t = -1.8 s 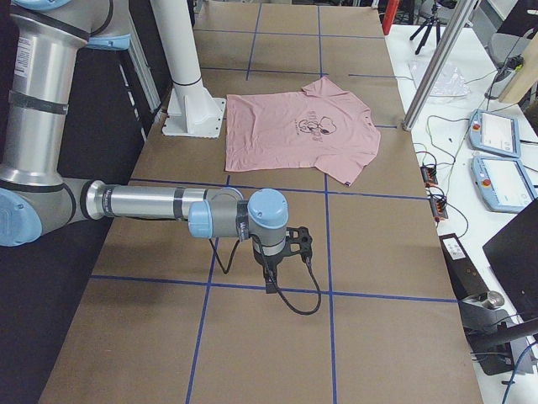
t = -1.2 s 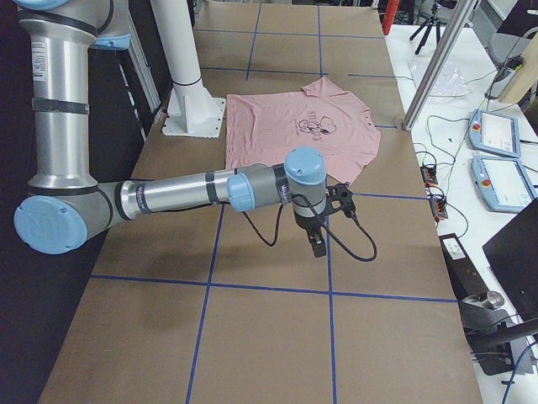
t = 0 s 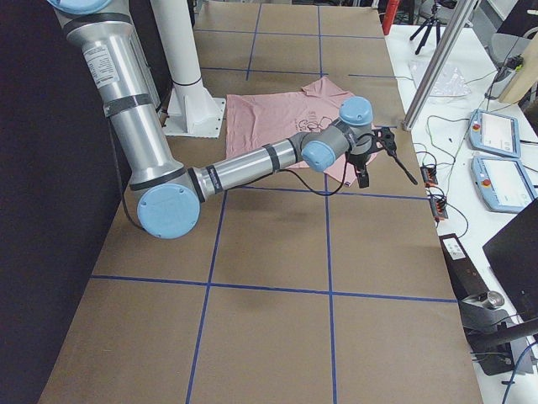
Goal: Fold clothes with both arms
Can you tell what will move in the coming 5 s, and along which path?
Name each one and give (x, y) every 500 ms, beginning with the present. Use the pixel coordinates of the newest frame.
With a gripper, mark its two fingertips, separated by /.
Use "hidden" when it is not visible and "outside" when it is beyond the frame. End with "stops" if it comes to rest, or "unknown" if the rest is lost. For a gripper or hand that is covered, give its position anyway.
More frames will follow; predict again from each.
robot's left gripper: outside (334, 1)/(324, 7) (334, 1)/(324, 7) (334, 1)/(324, 7) (334, 1)/(324, 8) (334, 2)/(324, 8) (334, 2)/(324, 8) (334, 2)/(324, 8) (334, 2)/(324, 8) (334, 11)/(328, 18) (330, 45)/(328, 51)
robot's right gripper: (355, 165)/(362, 188) (357, 161)/(359, 178) (351, 171)/(353, 185) (350, 175)/(351, 187) (348, 176)/(349, 187) (348, 181)/(348, 183) (349, 169)/(349, 169) (345, 135)/(345, 135) (341, 125)/(341, 131) (347, 115)/(349, 130) (362, 142)/(371, 159)

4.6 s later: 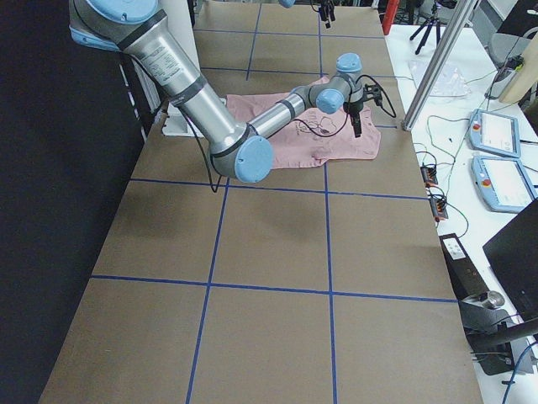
robot's left gripper: (333, 21)/(328, 27) (329, 53)/(329, 59) (326, 72)/(327, 78) (326, 77)/(327, 82) (327, 80)/(327, 80) (327, 79)/(327, 79) (327, 82)/(327, 82) (332, 95)/(332, 95) (333, 98)/(334, 99) (323, 85)/(325, 96) (291, 80)/(290, 88)
robot's right gripper: (352, 120)/(356, 135) (364, 151)/(374, 169) (364, 159)/(375, 178) (363, 159)/(374, 179) (362, 160)/(373, 180) (362, 160)/(373, 180) (362, 160)/(373, 180) (362, 160)/(373, 179) (362, 158)/(372, 178) (347, 140)/(353, 160) (297, 132)/(298, 151)

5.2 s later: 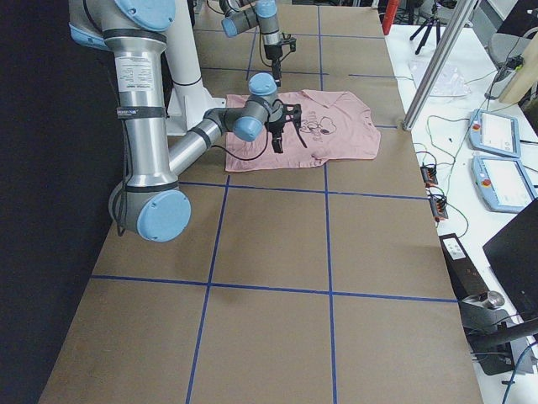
robot's left gripper: (277, 80)/(276, 88) (249, 84)/(249, 91) (233, 91)/(234, 95) (230, 94)/(231, 98) (228, 95)/(229, 98) (228, 96)/(229, 99) (228, 97)/(229, 99) (228, 98)/(228, 98) stops
robot's right gripper: (278, 134)/(277, 153) (246, 142)/(244, 160) (242, 145)/(239, 163) (242, 145)/(240, 164) (242, 145)/(240, 164) (242, 145)/(240, 164) (242, 145)/(240, 164) (242, 145)/(240, 164) (243, 145)/(240, 164) (243, 149)/(240, 164) (242, 154)/(240, 166)

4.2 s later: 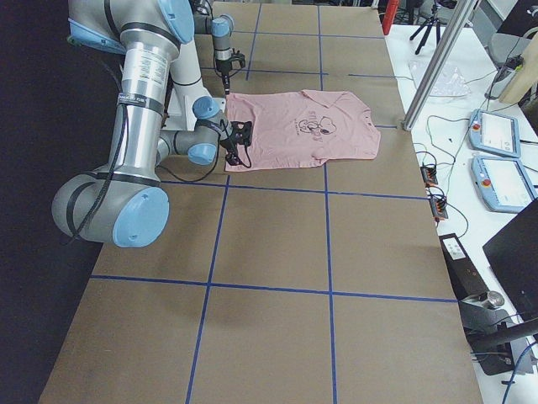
robot's left gripper: (228, 95)/(228, 95) (229, 94)/(229, 94) (230, 95)/(230, 95) (231, 95)/(231, 95) (231, 95)/(231, 95) (232, 94)/(232, 94) (232, 94)/(232, 94) (234, 92)/(234, 92) (239, 70)/(239, 70) (245, 45)/(245, 45) (274, 54)/(274, 54)
robot's right gripper: (243, 146)/(240, 164) (243, 151)/(241, 164) (240, 159)/(237, 170) (234, 164)/(232, 173) (230, 164)/(228, 172) (230, 167)/(228, 173) (230, 169)/(229, 171) (230, 165)/(230, 165) (229, 136)/(229, 136) (230, 103)/(230, 103) (260, 106)/(259, 106)

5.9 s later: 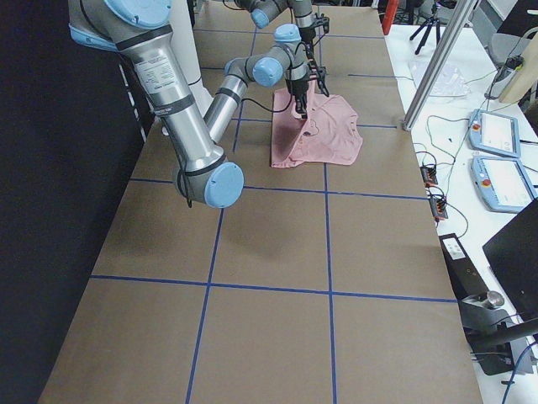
pink printed T-shirt: (313, 129) (319, 129) (321, 129) (321, 130) (321, 130) (321, 130) (321, 130) (321, 130) (318, 122) (314, 113) (319, 106)
robot's left gripper: (323, 69)/(323, 69) (345, 77)/(345, 79) (348, 70)/(347, 81) (324, 70)/(322, 79) (300, 85)/(300, 92) (294, 90)/(293, 96) (290, 93)/(289, 98) (286, 97)/(286, 98) (283, 87)/(283, 87) (313, 74)/(313, 74) (354, 72)/(354, 72)
robot's right gripper: (320, 125)/(320, 125) (355, 151)/(355, 153) (359, 149)/(361, 160) (353, 139)/(356, 154) (352, 136)/(354, 152) (352, 136)/(354, 152) (352, 137)/(355, 153) (352, 137)/(354, 153) (351, 137)/(354, 154) (347, 134)/(350, 150) (345, 132)/(347, 148)

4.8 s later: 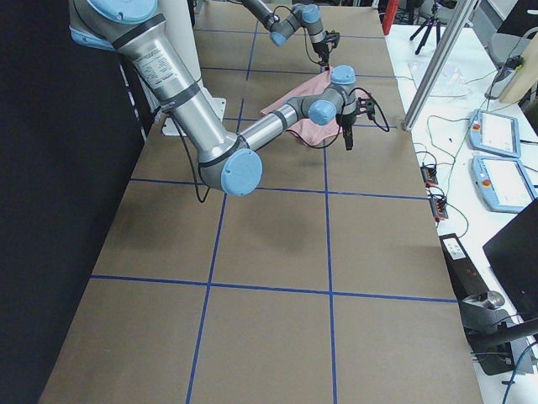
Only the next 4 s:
pink printed T-shirt: (312, 108) (329, 103) (336, 101) stops
robot's left gripper: (337, 71)/(337, 71) (364, 72)/(364, 73) (367, 60)/(364, 67) (358, 52)/(354, 61) (351, 56)/(348, 65) stops
robot's right gripper: (346, 133)/(348, 149) (343, 129)/(345, 145) (331, 117)/(330, 132) (316, 107)/(312, 121) (307, 110)/(302, 121) (303, 113)/(298, 123) (302, 116)/(297, 125) (301, 120)/(299, 123) (301, 119)/(301, 119)

